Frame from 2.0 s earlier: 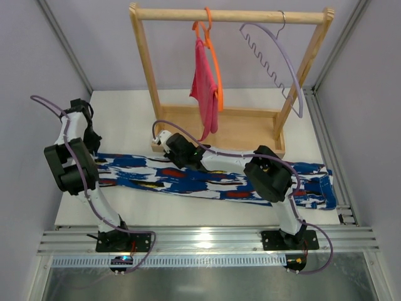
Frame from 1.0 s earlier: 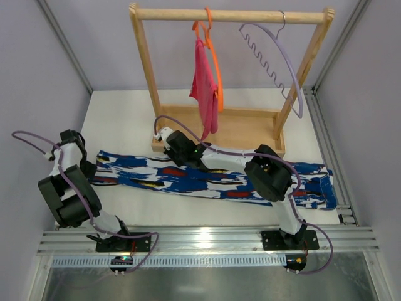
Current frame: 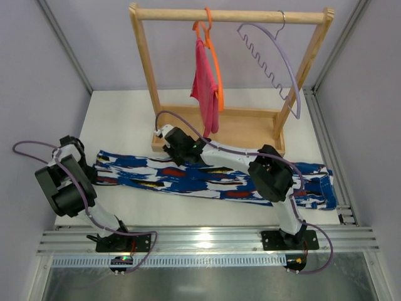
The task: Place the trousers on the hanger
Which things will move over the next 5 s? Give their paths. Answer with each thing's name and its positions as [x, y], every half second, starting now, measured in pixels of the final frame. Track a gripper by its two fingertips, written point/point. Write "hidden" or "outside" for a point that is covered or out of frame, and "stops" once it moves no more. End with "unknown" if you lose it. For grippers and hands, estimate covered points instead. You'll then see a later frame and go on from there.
blue patterned trousers: [222, 181] [222, 181] [222, 181] [222, 181] [222, 181] [221, 180] [220, 180] [220, 179] [218, 178] [216, 177] [214, 177]
robot's left gripper: [91, 190]/[94, 185] [93, 185]/[93, 185] [90, 188]/[94, 183] [87, 182]/[91, 177] [91, 184]/[94, 180] [91, 182]/[91, 182] [89, 185]/[89, 185] [88, 183]/[88, 183] [86, 185]/[86, 185] [82, 185]/[82, 185] [80, 186]/[80, 186]
robot's right gripper: [175, 160]/[179, 157] [193, 185]/[199, 180] [187, 189]/[193, 182] [185, 188]/[190, 181] [185, 189]/[190, 182] [197, 192]/[202, 185] [191, 197]/[196, 189] [184, 195]/[187, 190] [185, 182]/[185, 182] [185, 180]/[186, 178] [185, 178]/[185, 178]

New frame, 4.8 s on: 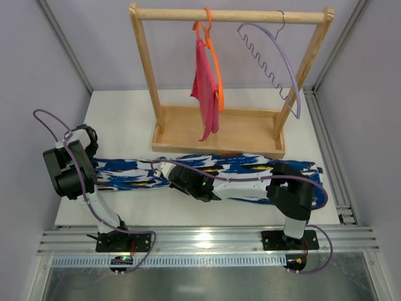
robot's left gripper: [80, 185]/[80, 185] [80, 189]/[80, 189] [77, 190]/[77, 190] [67, 187]/[73, 183] [85, 179]/[92, 172] [82, 175]/[91, 167] [76, 183]/[85, 174] [81, 201]/[88, 193] [80, 192]/[87, 183] [81, 192]/[86, 186] [82, 189]/[82, 189]
robot's right gripper: [184, 180]/[184, 180] [185, 176]/[185, 176] [185, 174]/[185, 173] [182, 184]/[183, 182] [188, 184]/[191, 180] [202, 189]/[206, 186] [203, 191]/[207, 189] [202, 191]/[206, 189] [201, 192]/[205, 190] [201, 192]/[205, 189] [226, 190]/[231, 190]

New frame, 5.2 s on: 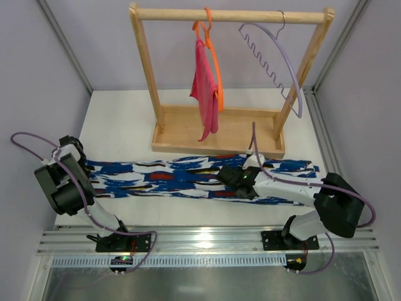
robot's left gripper: [82, 191]/[82, 191] [80, 194]/[80, 194] [77, 199]/[77, 199] [69, 177]/[76, 167] [84, 175]/[92, 165] [92, 173]/[93, 172] [91, 173]/[91, 173] [87, 172]/[89, 169] [84, 156]/[92, 148] [98, 176]/[107, 164] [89, 184]/[97, 168]
robot's right gripper: [243, 183]/[247, 185] [282, 182]/[284, 186] [286, 180]/[286, 183] [291, 179]/[291, 182] [294, 180]/[295, 183] [297, 181]/[297, 184] [301, 184]/[302, 186] [305, 187]/[305, 190] [272, 158]/[275, 161] [269, 167]/[272, 170] [300, 160]/[303, 164]

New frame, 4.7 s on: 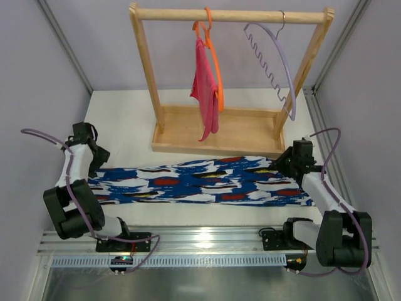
blue patterned trousers: [206, 183] [209, 183] [211, 183] [212, 183] [210, 183] [218, 182] [227, 183] [232, 184] stops
robot's left gripper: [96, 175]/[105, 162] [93, 196]/[101, 177] [95, 202]/[101, 182] [98, 207]/[101, 193] [95, 196]/[95, 196] [98, 176]/[98, 176] [157, 176]/[157, 176] [169, 193]/[180, 190] [153, 175]/[167, 169] [139, 176]/[152, 167] [137, 177]/[150, 169]
robot's right gripper: [273, 164]/[276, 167] [305, 176]/[307, 181] [308, 173]/[309, 178] [303, 156]/[305, 161] [307, 148]/[310, 154] [302, 140]/[308, 147] [285, 146]/[292, 151] [265, 171]/[274, 176] [216, 181]/[227, 181] [178, 172]/[189, 171] [172, 180]/[183, 178]

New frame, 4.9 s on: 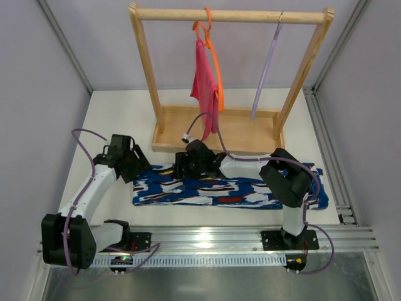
blue patterned trousers: [232, 184] [233, 184] [235, 184] [246, 184] [251, 184] [255, 183] [256, 183] [252, 183] [240, 183] stops
robot's left gripper: [138, 177]/[151, 168] [135, 178]/[149, 169] [133, 171]/[147, 161] [144, 177]/[159, 168] [161, 181]/[175, 173] [173, 180]/[186, 172] [182, 185]/[196, 178] [193, 183]/[194, 182] [170, 179]/[177, 176] [172, 180]/[184, 175] [175, 180]/[187, 175]
robot's right gripper: [173, 177]/[183, 175] [170, 181]/[177, 180] [191, 175]/[192, 175] [251, 177]/[251, 178] [271, 176]/[271, 176] [286, 175]/[286, 175] [298, 175]/[298, 175] [285, 175]/[286, 175] [274, 181]/[276, 183] [261, 166]/[269, 170] [238, 159]/[246, 161]

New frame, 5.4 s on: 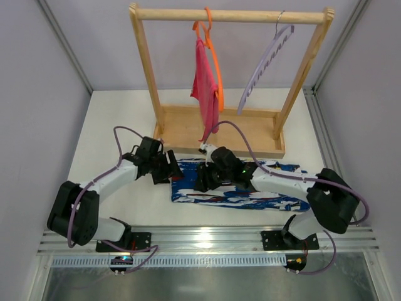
blue patterned trousers: [240, 183] [240, 184] [239, 184] [239, 185] [236, 184] [234, 184] [234, 184] [234, 184] [229, 183] [220, 183] [210, 183]
robot's left gripper: [171, 181]/[183, 176] [170, 184]/[180, 179] [171, 184]/[180, 180] [176, 182]/[176, 182] [168, 179]/[171, 178] [173, 172]/[180, 169] [182, 195]/[188, 192] [170, 188]/[183, 184] [166, 187]/[178, 180] [163, 178]/[163, 178] [148, 180]/[148, 179]
robot's right gripper: [194, 188]/[202, 184] [182, 197]/[187, 190] [185, 205]/[189, 199] [190, 201]/[190, 201] [196, 195]/[200, 192] [223, 195]/[228, 195] [237, 174]/[250, 177] [269, 166]/[284, 175] [261, 174]/[275, 181] [241, 180]/[250, 182] [235, 180]/[240, 181]

